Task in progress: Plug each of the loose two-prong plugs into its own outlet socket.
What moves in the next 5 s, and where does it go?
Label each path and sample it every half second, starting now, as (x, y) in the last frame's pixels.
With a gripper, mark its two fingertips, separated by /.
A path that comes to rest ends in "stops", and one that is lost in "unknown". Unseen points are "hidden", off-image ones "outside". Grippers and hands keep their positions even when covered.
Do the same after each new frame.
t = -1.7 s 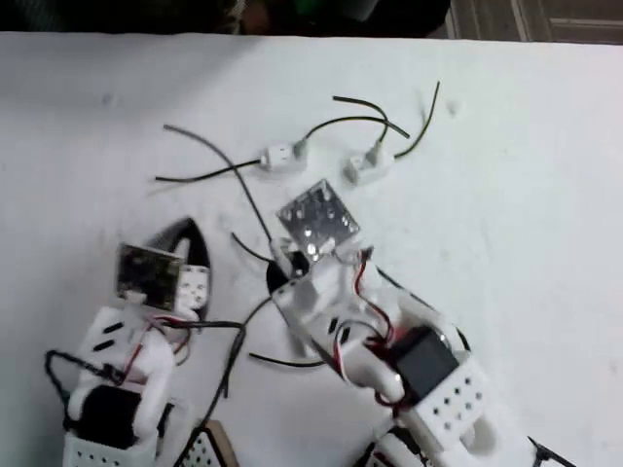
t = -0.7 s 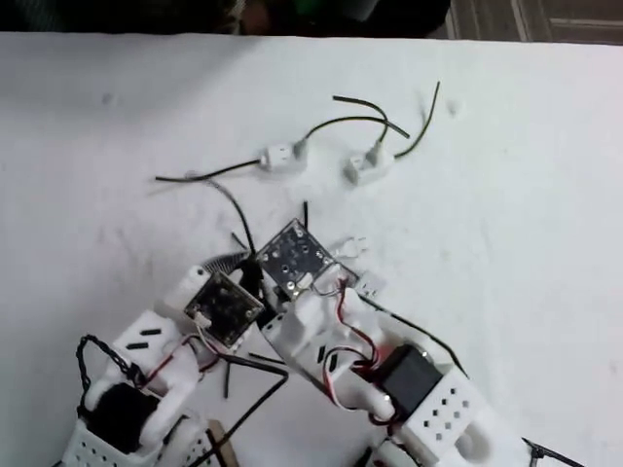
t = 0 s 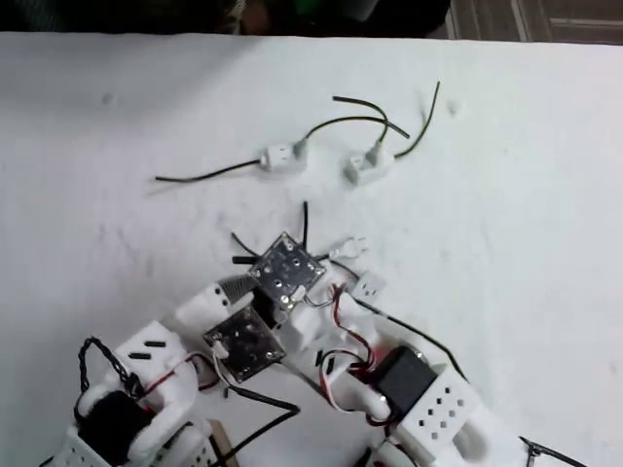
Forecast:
white outlet socket with black cord: hidden (312, 282) (312, 282) (312, 282) (312, 282) (295, 287) (267, 294) (238, 301) (235, 304) (237, 306) hidden
left gripper: (260, 276)/(268, 290) (229, 256)/(235, 261) (213, 247)/(219, 250) (254, 253)/(263, 265) (280, 268)/(286, 291) (272, 278)/(276, 305) (245, 285)/(250, 312) (219, 292)/(224, 318) (219, 292)/(228, 319) (226, 291)/(239, 318) (230, 291)/(244, 318)
right gripper: (268, 308)/(287, 298) (292, 285)/(311, 275) (369, 245)/(390, 239) (405, 234)/(427, 230) (416, 234)/(438, 230) (416, 235)/(437, 231) (410, 236)/(431, 231) (403, 236)/(425, 231) (400, 238)/(422, 233) stops

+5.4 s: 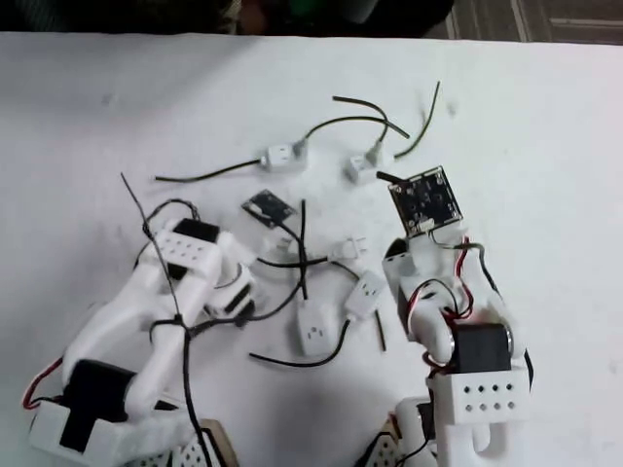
white outlet socket with black cord: hidden (244, 304) (244, 304) (244, 304) (243, 304) (242, 305) (242, 306) (242, 311) (246, 324) (251, 327) (251, 327)
left gripper: (231, 291)/(245, 317) (182, 276)/(207, 297) (134, 282)/(167, 295) (125, 291)/(158, 302) (125, 293)/(158, 303) (125, 294)/(158, 305) (125, 294)/(158, 305) (125, 294)/(158, 305) (125, 294)/(158, 305) (129, 293)/(162, 305) (149, 281)/(181, 296)
right gripper: (397, 240)/(419, 234) (366, 251)/(386, 244) (305, 278)/(324, 267) (265, 292)/(283, 279) (254, 288)/(271, 276) (252, 286)/(270, 273) (249, 286)/(267, 273) (246, 285)/(265, 273) (248, 283)/(268, 271) (245, 273)/(267, 264) (247, 265)/(271, 258)

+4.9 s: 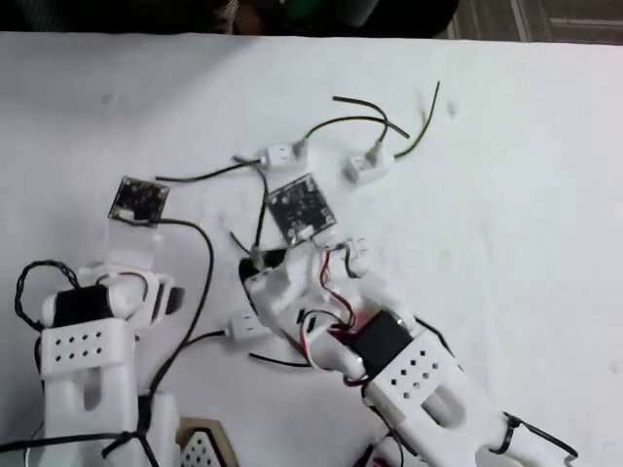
white plug with black cord: (259, 263) (263, 284) (254, 303) (260, 308) (259, 310) (266, 325) (291, 307) (320, 281) (349, 255) stops
left gripper: (144, 284)/(176, 299) (164, 270)/(194, 287) (165, 258)/(195, 275) (166, 242)/(200, 255) (215, 265)/(245, 285) (244, 291)/(264, 309) (246, 299)/(259, 321) (241, 302)/(249, 329) (237, 305)/(238, 338) (246, 308)/(243, 341) (246, 306)/(245, 336)
right gripper: (245, 261)/(270, 254) (252, 285)/(273, 277) (245, 307)/(265, 296) (245, 303)/(270, 292) (244, 306)/(270, 294) (250, 330)/(275, 316) (275, 309)/(300, 298) (305, 277)/(331, 271) (335, 245)/(361, 243) stops

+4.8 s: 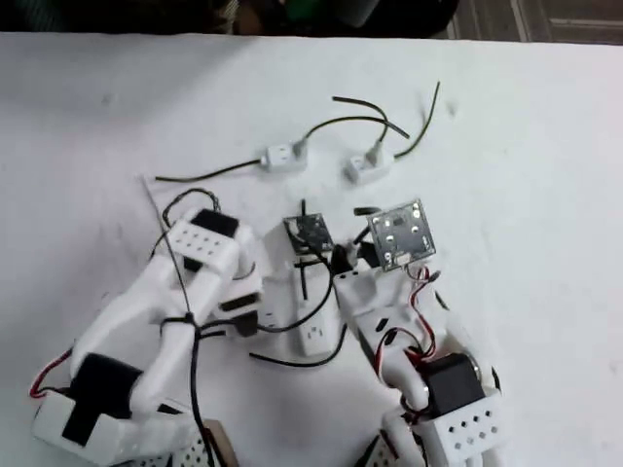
white plug with black cord: (350, 256) (349, 256) (348, 259) (347, 261) (347, 261) (345, 262) (335, 267) (326, 272) (270, 273) hidden hidden
white outlet socket with black cord: (254, 325) (254, 325) (253, 320) (251, 313) (247, 303) (243, 295) stops
left gripper: (247, 306)/(246, 336) (245, 306)/(244, 336) (242, 305)/(247, 333) (239, 301)/(249, 327) (235, 291)/(249, 317) (224, 280)/(240, 305) (182, 266)/(197, 285) (139, 252)/(155, 266) (125, 286)/(140, 291) (113, 292)/(128, 294) (113, 292)/(128, 294)
right gripper: (338, 247)/(363, 245) (337, 247)/(362, 245) (335, 250)/(360, 247) (334, 252)/(359, 248) (333, 252)/(359, 248) (331, 253)/(356, 249) (320, 259)/(346, 256) (309, 266)/(336, 262) (257, 275)/(279, 268) (237, 277)/(256, 266) (239, 273)/(258, 262)

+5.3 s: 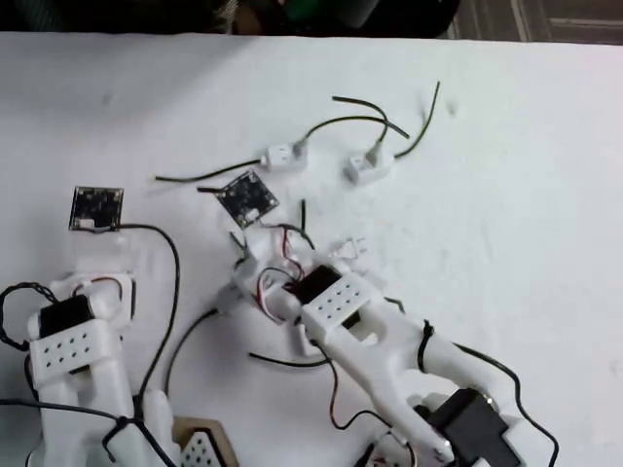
white plug with black cord: (249, 265) (251, 269) hidden hidden hidden hidden (260, 305) (263, 308) hidden hidden (236, 280)
white outlet socket with black cord: (240, 292) (241, 294) (240, 303) (239, 312) (239, 321) (245, 329) (251, 336) (255, 342) stops
right gripper: (240, 270)/(259, 260) (242, 274)/(261, 264) (241, 283)/(260, 272) (240, 292)/(259, 281) (240, 301)/(259, 289) (245, 305)/(263, 293) (249, 310)/(268, 298) (256, 318)/(275, 305) (259, 322)/(277, 308) (259, 321)/(281, 305) (260, 319)/(288, 298)

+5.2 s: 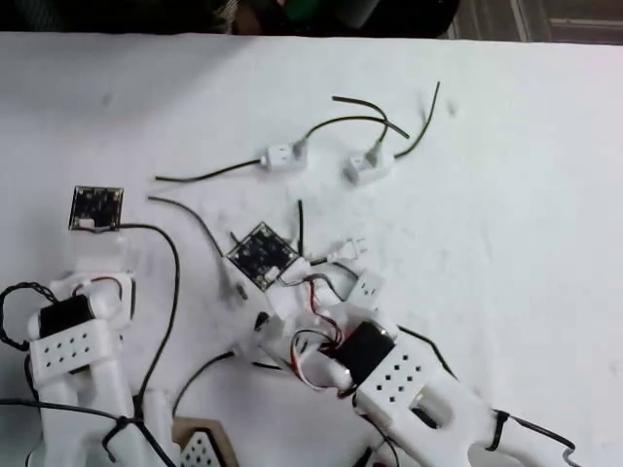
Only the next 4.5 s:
white outlet socket with black cord: (259, 343) (259, 343) (255, 336) (247, 318) (241, 307) stops
white plug with black cord: (347, 249) (347, 249) (347, 249) (347, 249) (347, 249) hidden hidden hidden hidden (337, 262)
right gripper: (260, 318)/(290, 296) (267, 342)/(294, 318) (266, 349)/(292, 323) (255, 328)/(281, 304) (268, 303)/(290, 279) (314, 277)/(326, 251) (340, 270)/(344, 240) (338, 272)/(341, 244) (337, 274)/(337, 248) (334, 272)/(334, 252)

